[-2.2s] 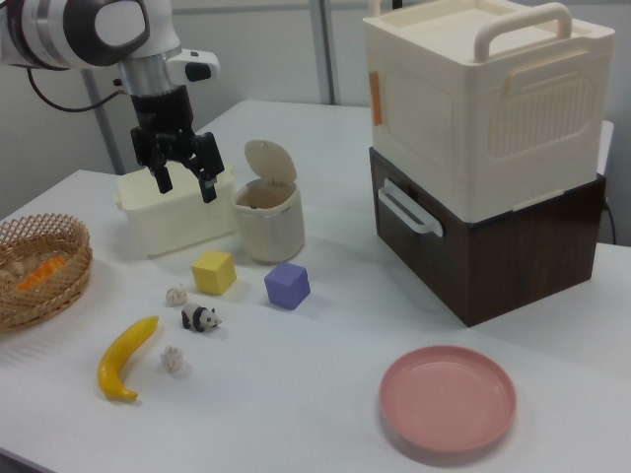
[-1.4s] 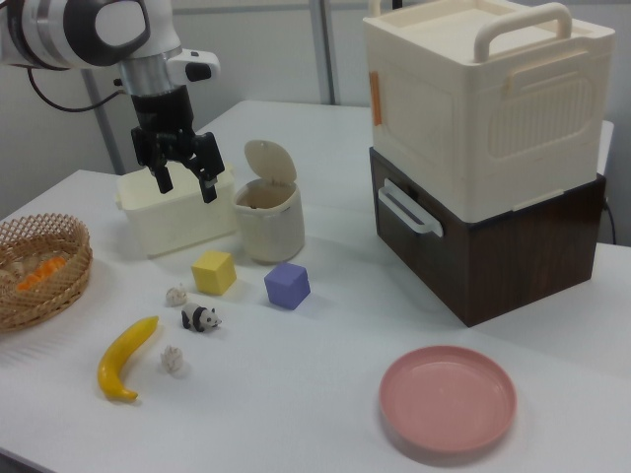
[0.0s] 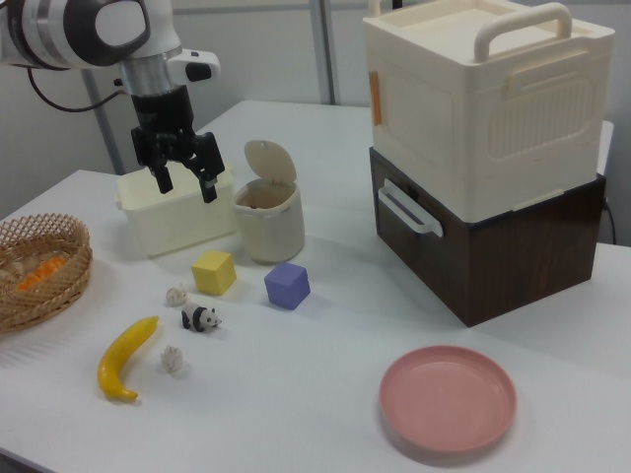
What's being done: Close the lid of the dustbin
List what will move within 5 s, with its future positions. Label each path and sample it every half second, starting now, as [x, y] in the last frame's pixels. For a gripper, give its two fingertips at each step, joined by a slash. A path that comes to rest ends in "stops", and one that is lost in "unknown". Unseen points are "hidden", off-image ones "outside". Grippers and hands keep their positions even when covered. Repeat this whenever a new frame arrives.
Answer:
gripper: [211, 200]/[171, 192] [211, 200]/[171, 192] [209, 201]/[173, 194] [195, 204]/[191, 203] [194, 198]/[193, 198] [211, 188]/[210, 188] [240, 155]/[240, 155] [253, 133]/[253, 133] [270, 119]/[269, 119] [277, 126]/[277, 126] [275, 147]/[274, 147]

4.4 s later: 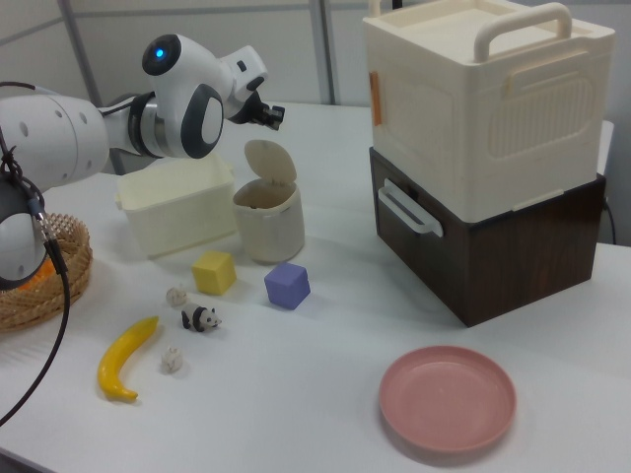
cream dustbin lid: [270, 162] [268, 172] [267, 182] [265, 191] stops
gripper: [277, 126]/[277, 126] [275, 145]/[275, 145] [268, 166]/[268, 166] [262, 193]/[262, 193] [262, 196]/[262, 196] [262, 197]/[262, 197] [254, 181]/[254, 181] [227, 168]/[227, 168] [187, 166]/[186, 166] [169, 175]/[165, 175] [186, 190]/[167, 187]

